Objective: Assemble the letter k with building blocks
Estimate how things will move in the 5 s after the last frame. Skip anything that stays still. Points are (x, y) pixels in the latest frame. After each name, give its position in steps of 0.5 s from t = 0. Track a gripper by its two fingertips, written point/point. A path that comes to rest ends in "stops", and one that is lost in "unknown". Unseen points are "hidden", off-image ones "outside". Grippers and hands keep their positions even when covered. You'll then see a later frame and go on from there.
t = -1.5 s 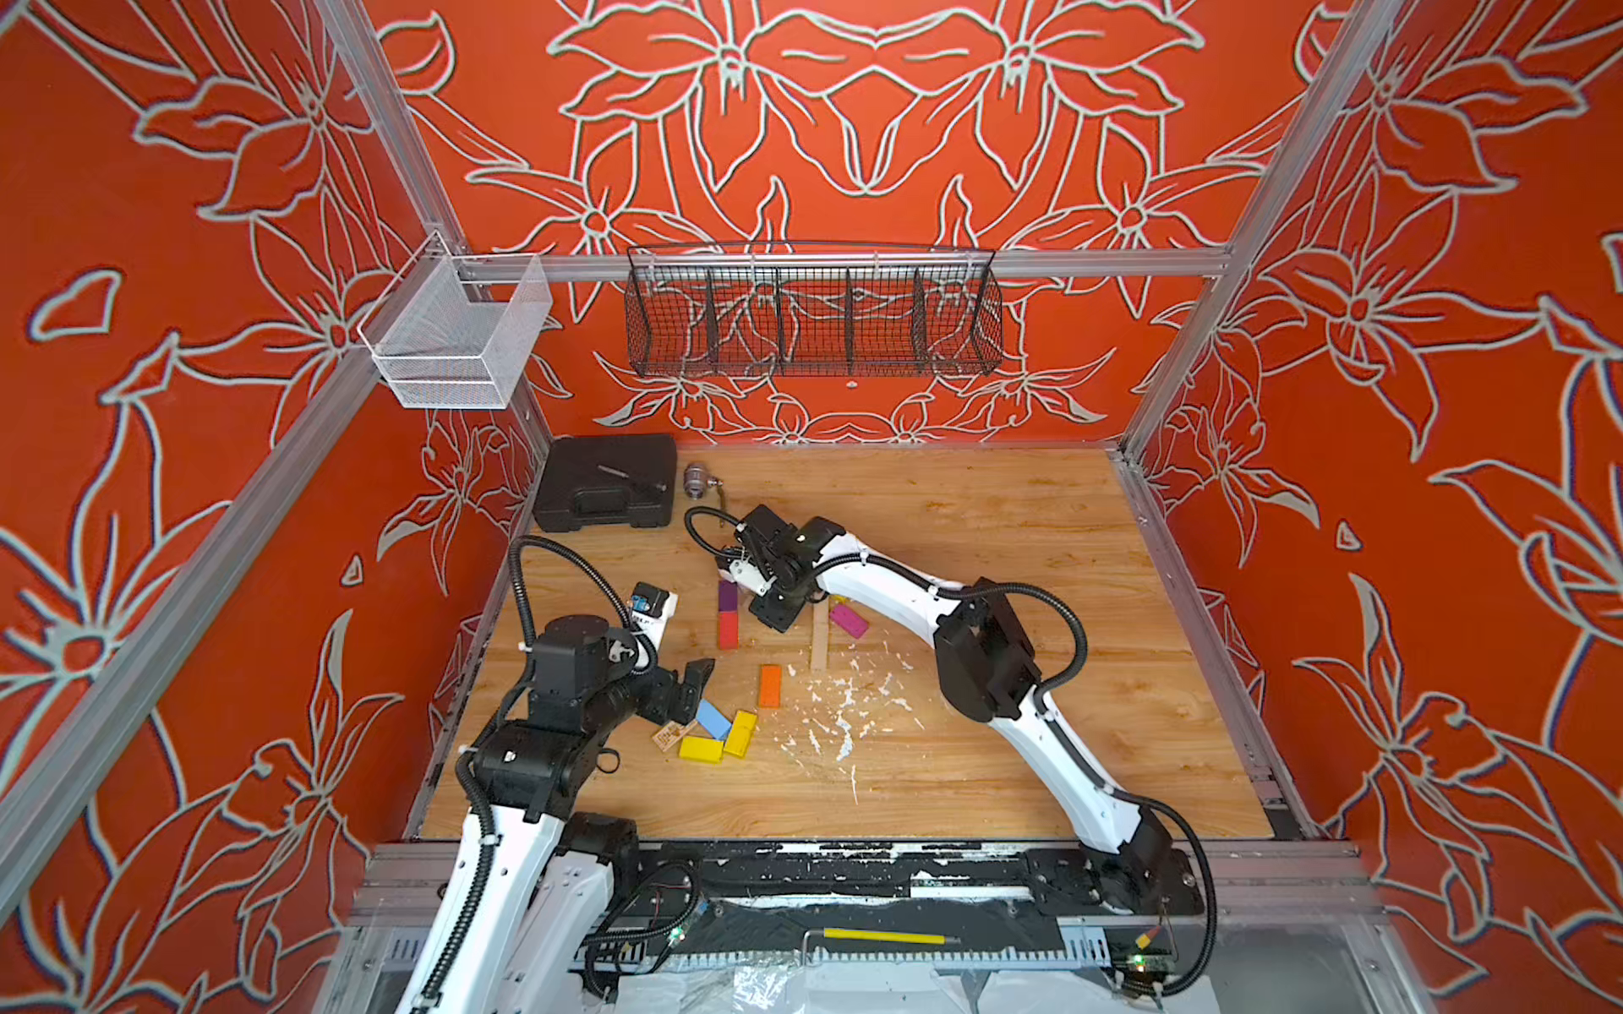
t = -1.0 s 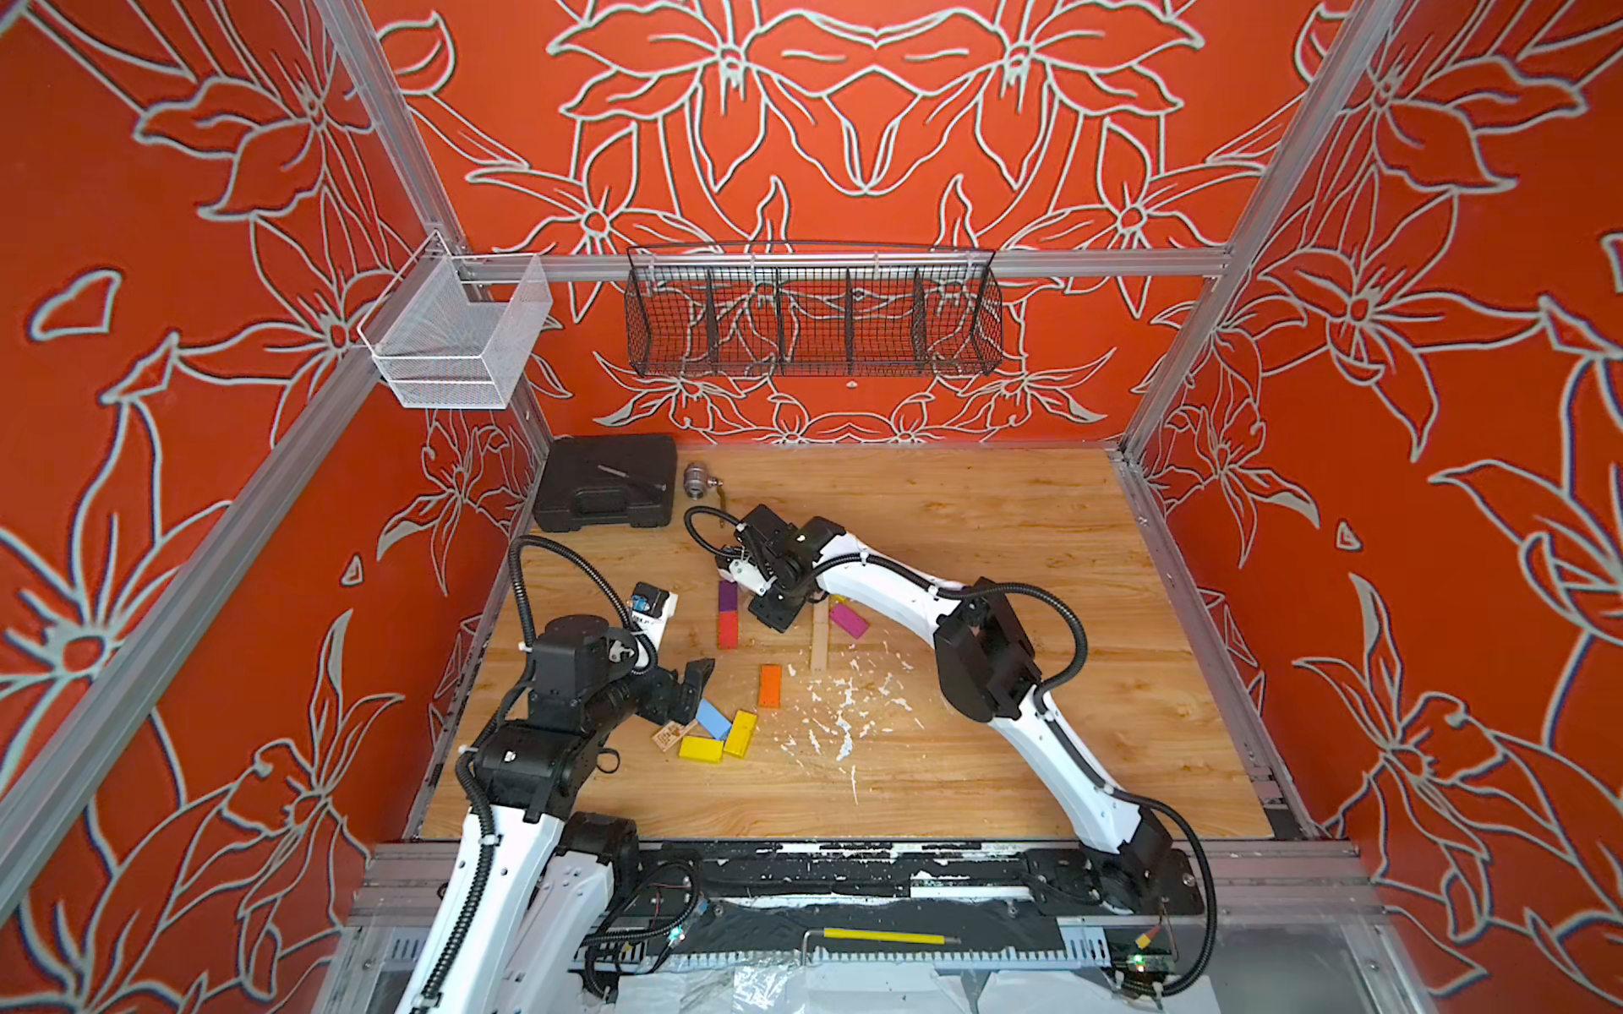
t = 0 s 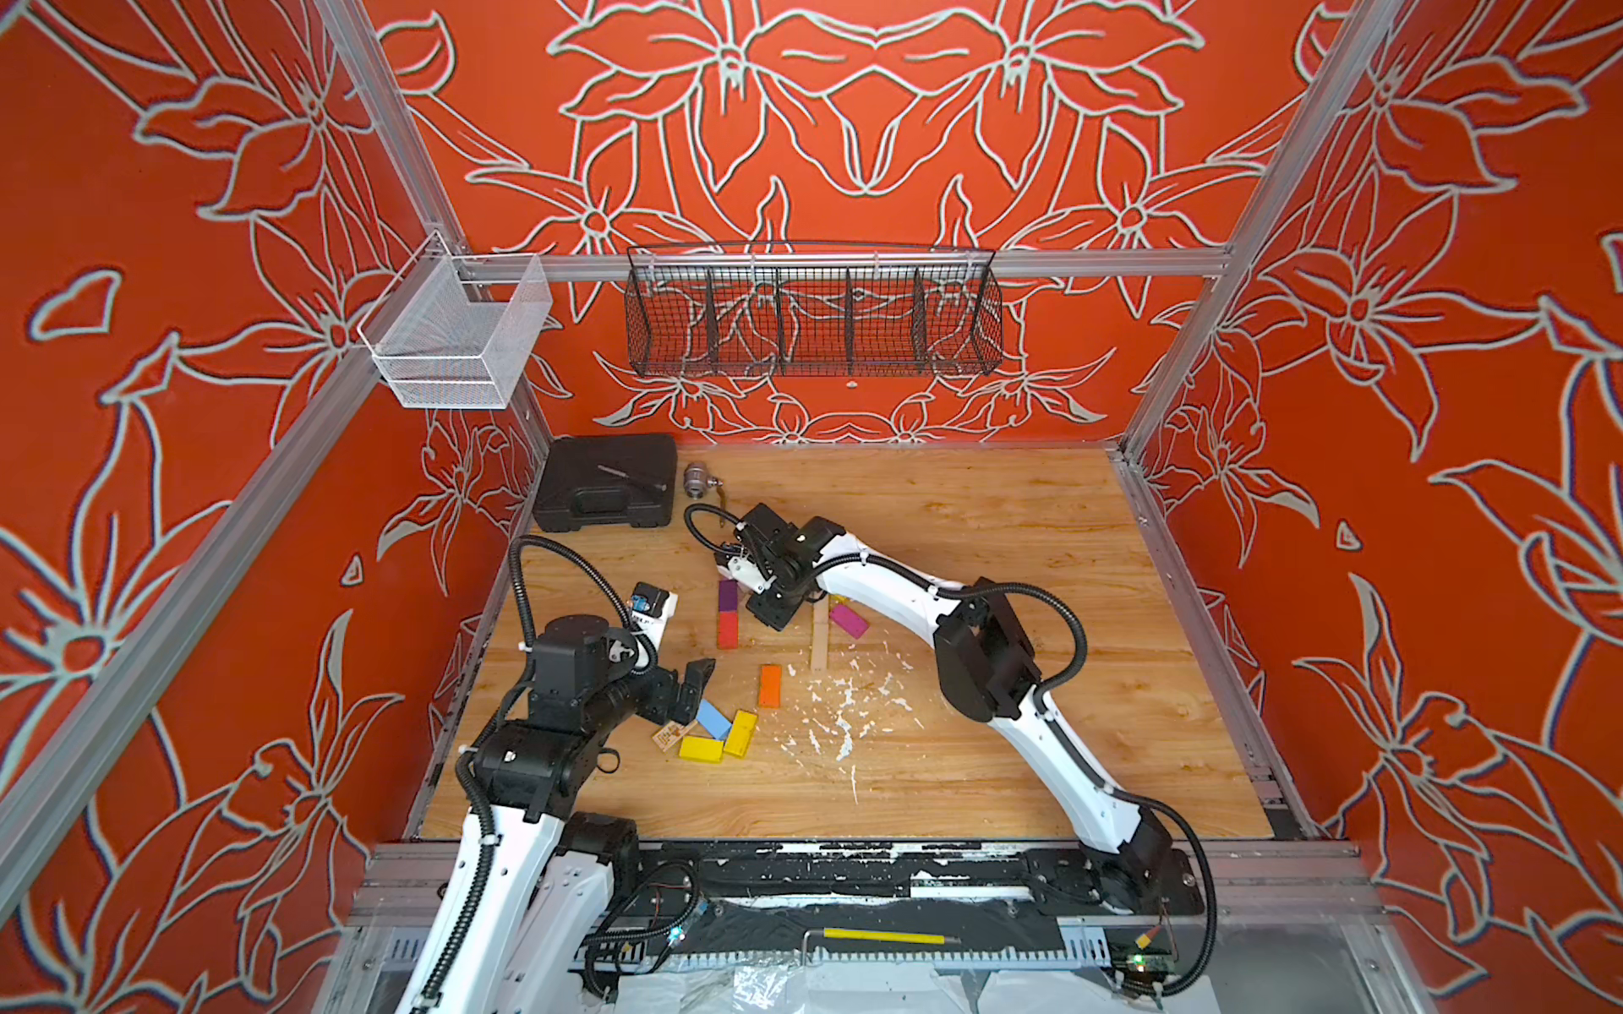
left gripper: (713, 662)/(695, 715) (713, 662)/(695, 715) (713, 662)/(695, 715) (713, 662)/(695, 715) (713, 660)/(695, 713) (710, 623)/(702, 660) (717, 583)/(716, 608) (735, 564)/(733, 590) stops
right gripper: (748, 608)/(776, 629) (748, 608)/(776, 629) (748, 608)/(776, 629) (746, 606)/(774, 627) (746, 606)/(774, 626) (790, 583)/(814, 610) (833, 580)/(854, 612) (847, 601)/(867, 634) stops

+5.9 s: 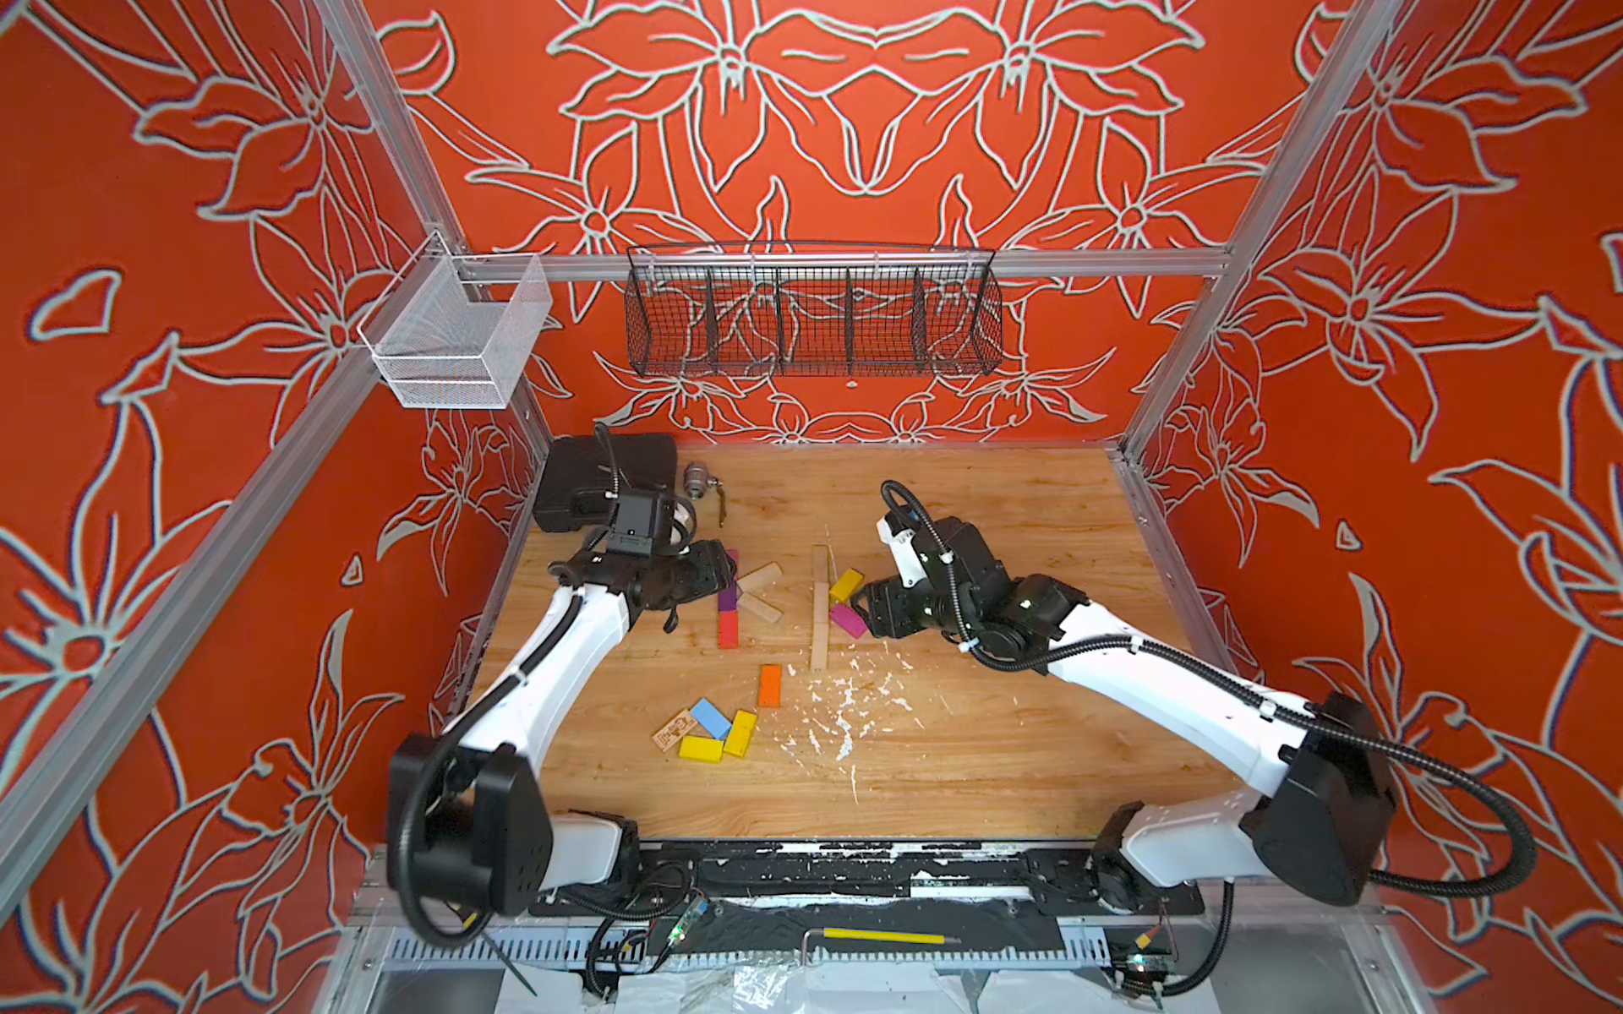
orange block: (768, 684) (768, 684) (768, 684) (770, 686) hidden hidden hidden hidden hidden hidden (913, 570)
left gripper: (730, 558)/(728, 586) (748, 669)/(776, 667) (753, 684)/(789, 682) (757, 688)/(787, 685) (789, 662)/(817, 659) (846, 610)/(874, 605) (887, 584)/(915, 578) (902, 582)/(929, 575) (902, 581)/(932, 575) (869, 562)/(902, 556) (780, 585)/(813, 580)
right gripper: (852, 601)/(872, 634) (872, 598)/(890, 634) (893, 603)/(908, 641) (896, 605)/(911, 643) (920, 605)/(933, 644) (962, 602)/(969, 644) (991, 604)/(995, 648) (1002, 607)/(1003, 653) (1005, 607)/(1005, 654) (987, 603)/(992, 650) (930, 605)/(945, 646)

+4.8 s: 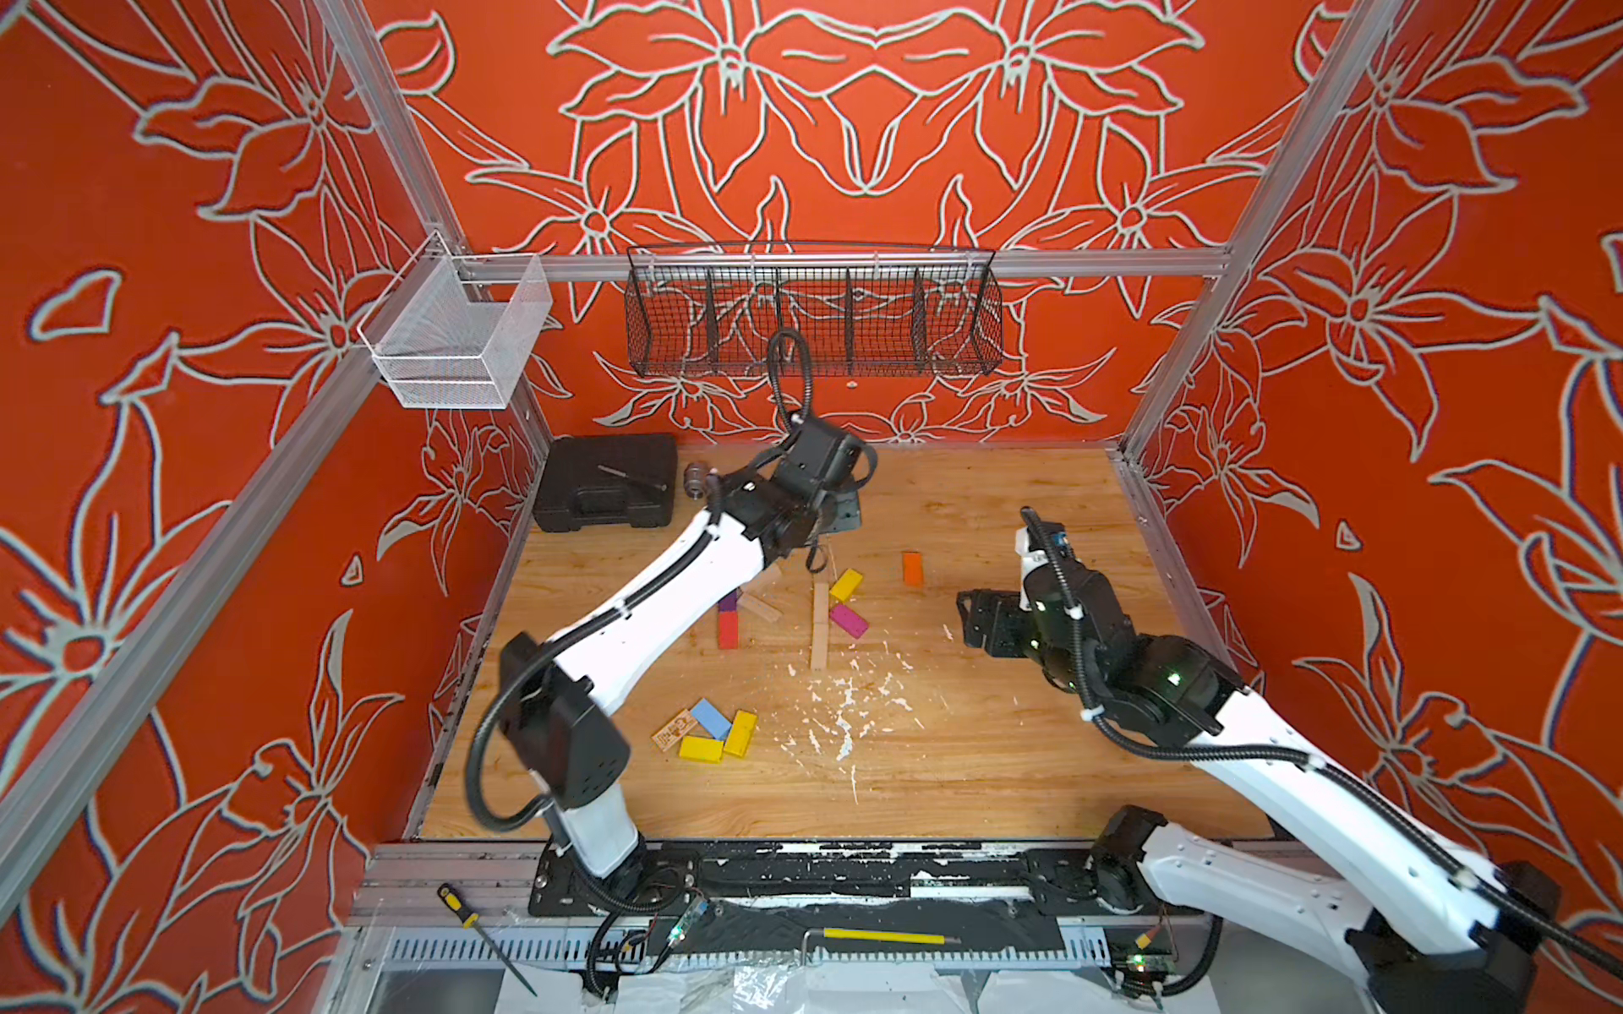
yellow block: (740, 733) (740, 733) (740, 733) (740, 733) (743, 733) (748, 735) hidden hidden hidden hidden (931, 611)
left gripper: (822, 535)/(855, 527) (752, 657)/(786, 654) (731, 720)/(767, 721) (727, 734)/(765, 736) (727, 743)/(763, 746) (730, 745)/(763, 748) (832, 676)/(864, 675) (901, 633)/(931, 630) (916, 628)/(948, 626) (901, 625)/(931, 630) (850, 602)/(844, 636)
right gripper: (959, 598)/(969, 644) (907, 607)/(925, 645) (890, 608)/(910, 644) (890, 607)/(910, 644) (891, 605)/(910, 644) (893, 603)/(910, 644) (946, 596)/(955, 639) (992, 596)/(994, 646) (997, 596)/(999, 649) (990, 589)/(993, 640) (951, 551)/(954, 593)

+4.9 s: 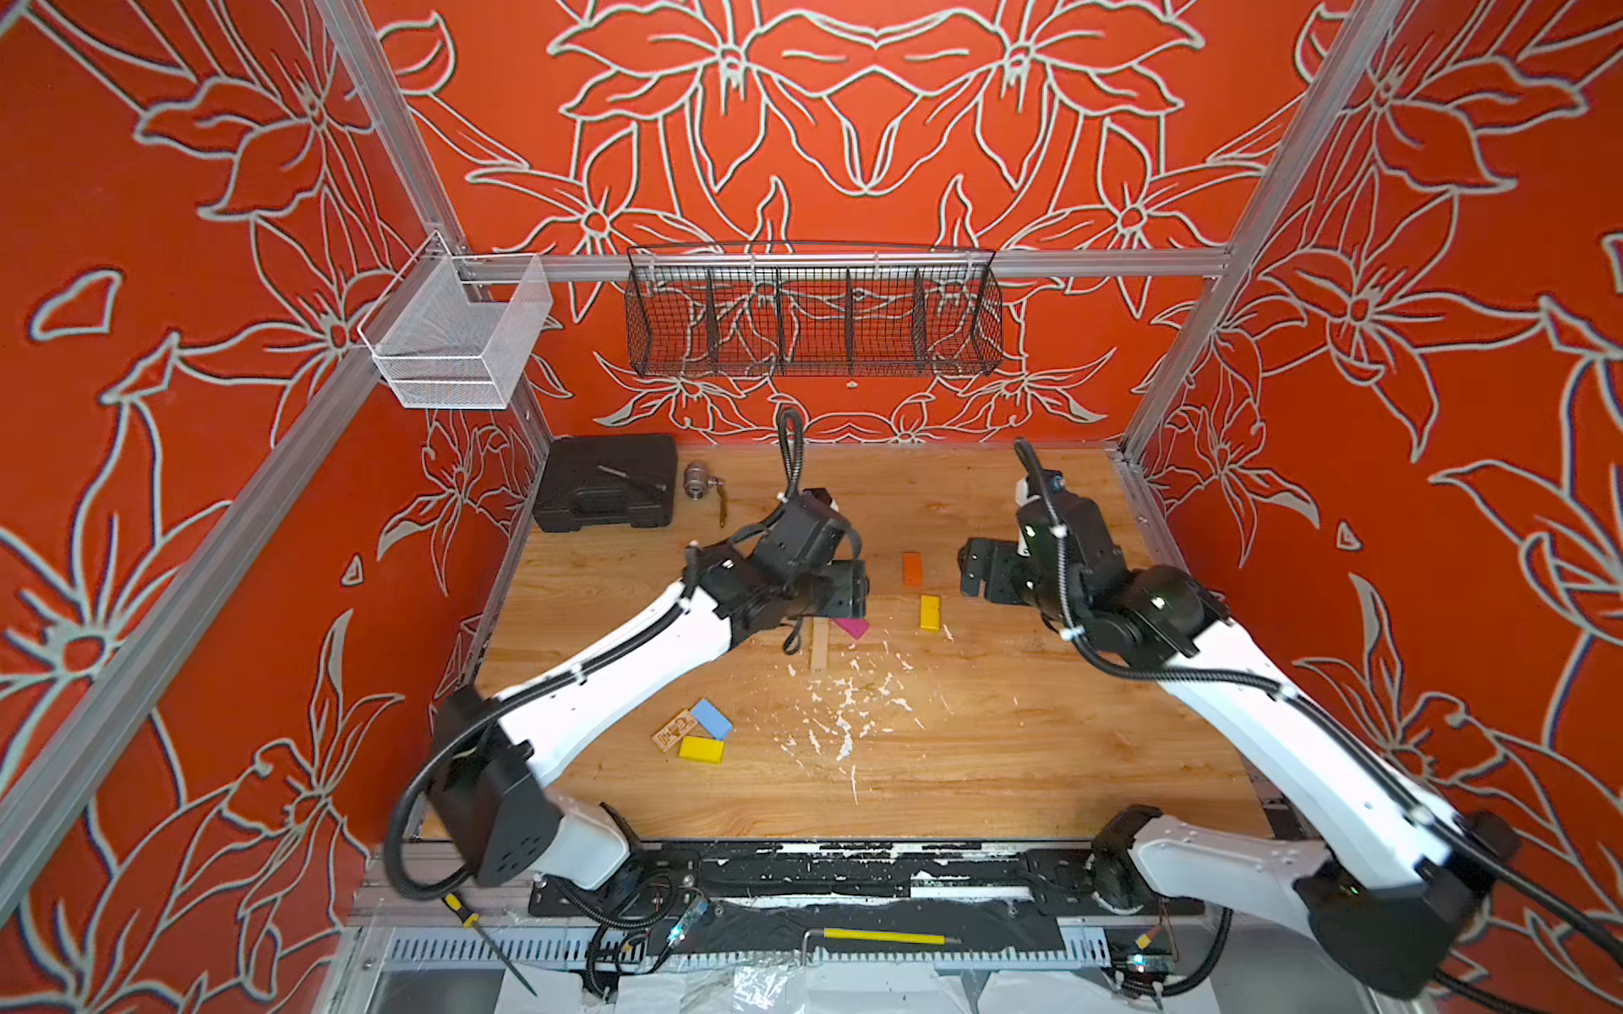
left gripper: (862, 588)/(860, 616) (821, 653)/(795, 700) (806, 693)/(763, 742) (804, 711)/(753, 757) (814, 721)/(756, 764) stops
right gripper: (961, 550)/(966, 593) (925, 562)/(927, 600) (913, 576)/(919, 610) (910, 578)/(914, 608) stops

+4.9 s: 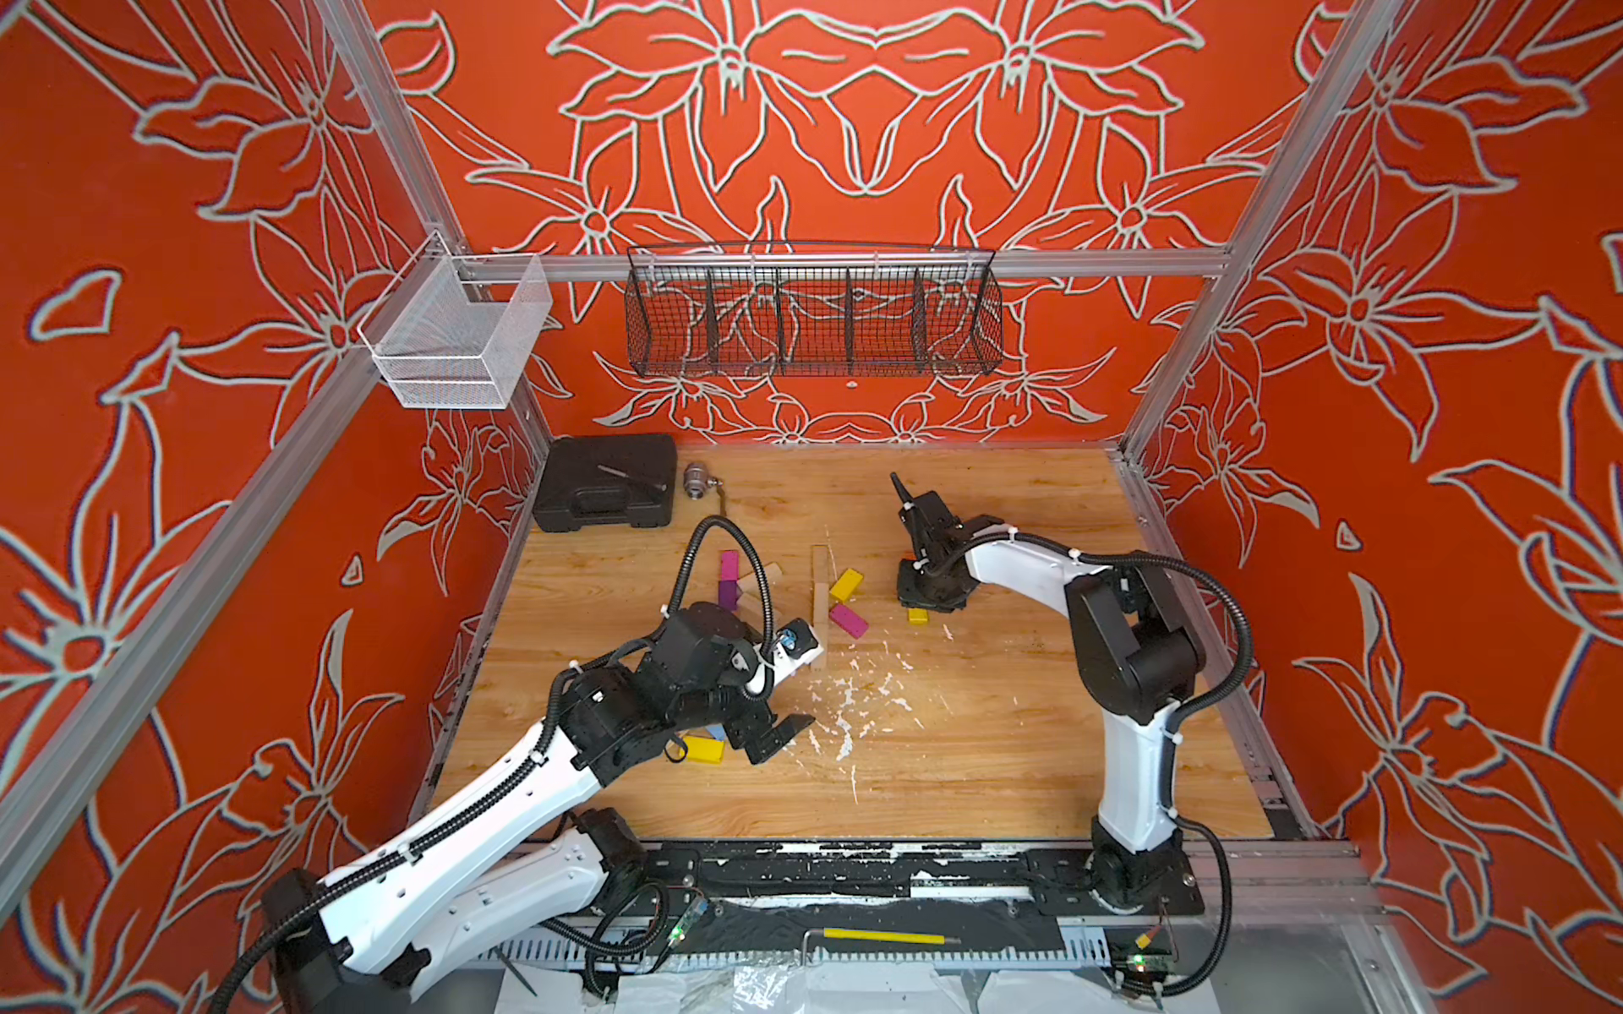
left gripper: (814, 720)/(756, 763) (814, 720)/(756, 763) (814, 720)/(756, 763) (812, 712)/(757, 759) (793, 692)/(754, 740) (738, 692)/(710, 725) (707, 753)/(677, 786) (707, 753)/(677, 791) (709, 750)/(683, 782) (710, 748)/(688, 775) (716, 733)/(694, 759)
right gripper: (900, 578)/(905, 606) (898, 575)/(903, 603) (895, 573)/(900, 601) (894, 570)/(901, 598) (904, 554)/(910, 586) (921, 537)/(943, 573) (870, 598)/(908, 626) (872, 608)/(908, 636) stops

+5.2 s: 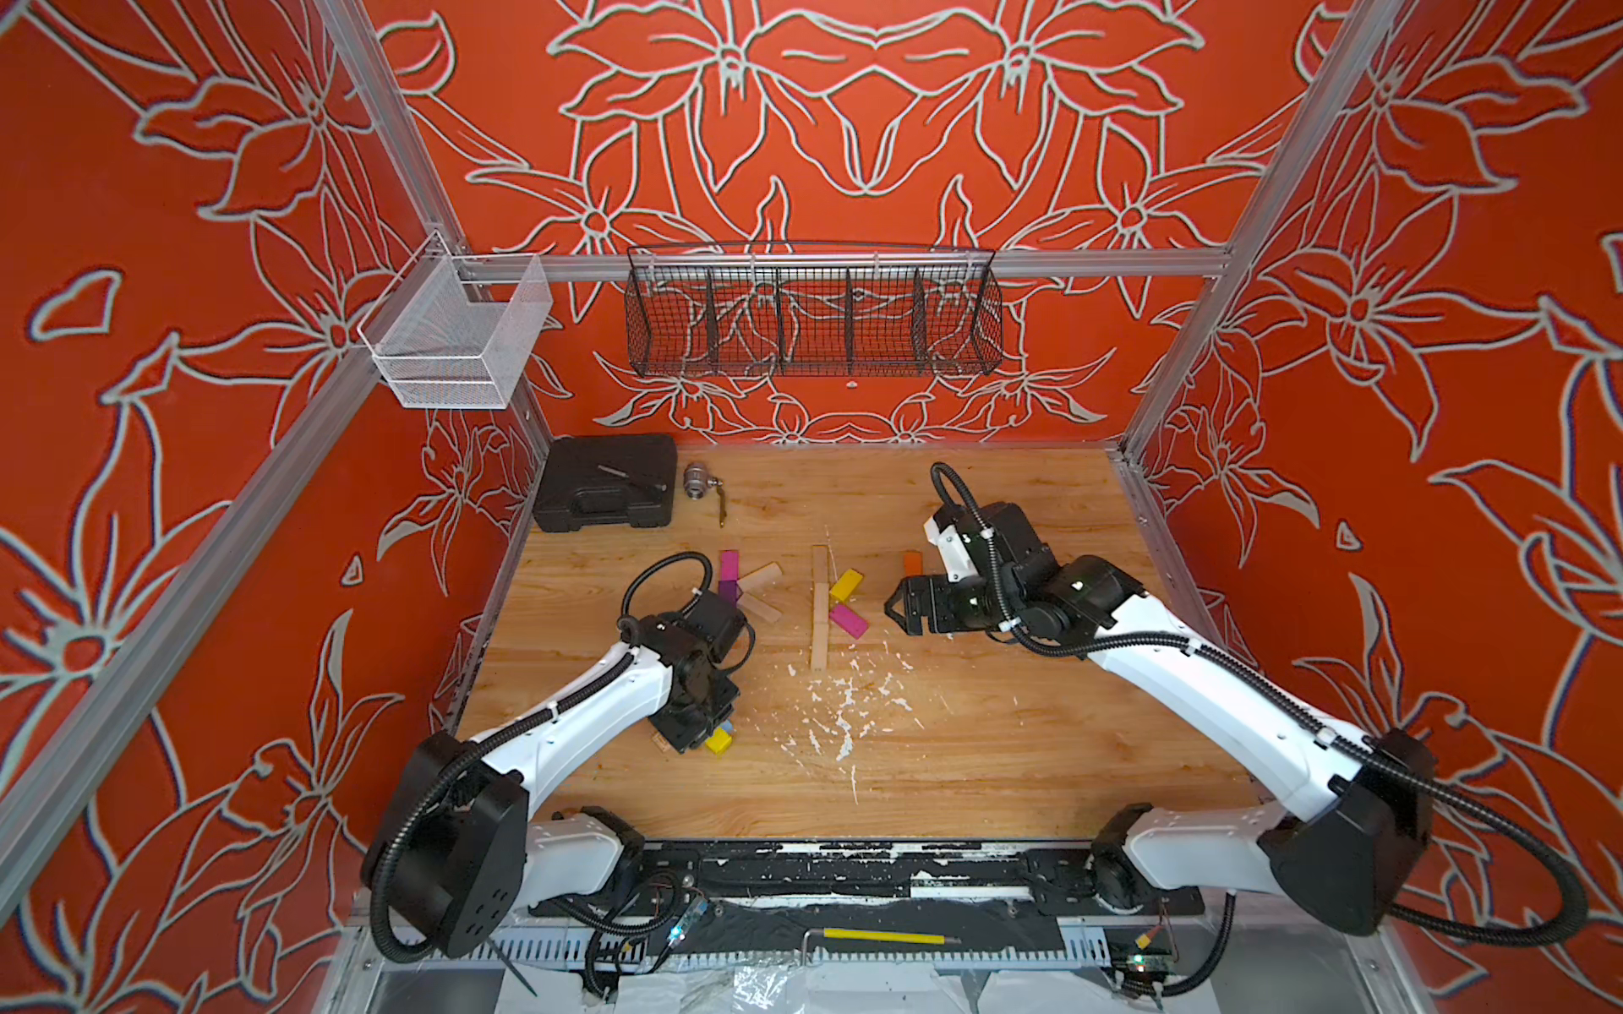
yellow block: (710, 735) (819, 651) (899, 643) stops
left gripper: (720, 722)/(697, 748) (834, 646)/(804, 659) (916, 636)/(883, 639) (928, 644)/(892, 644) (904, 639)/(873, 650) (837, 626)/(829, 667) (814, 703)/(769, 755) (818, 737)/(759, 778) (819, 760)/(753, 793) stops
right gripper: (882, 606)/(910, 634) (936, 578)/(956, 611) (988, 586)/(1003, 628) (1005, 594)/(1018, 639) (989, 602)/(1003, 640) (946, 616)/(961, 641) (918, 628)/(926, 652) (905, 633)/(913, 655) (895, 636)/(903, 654) stops

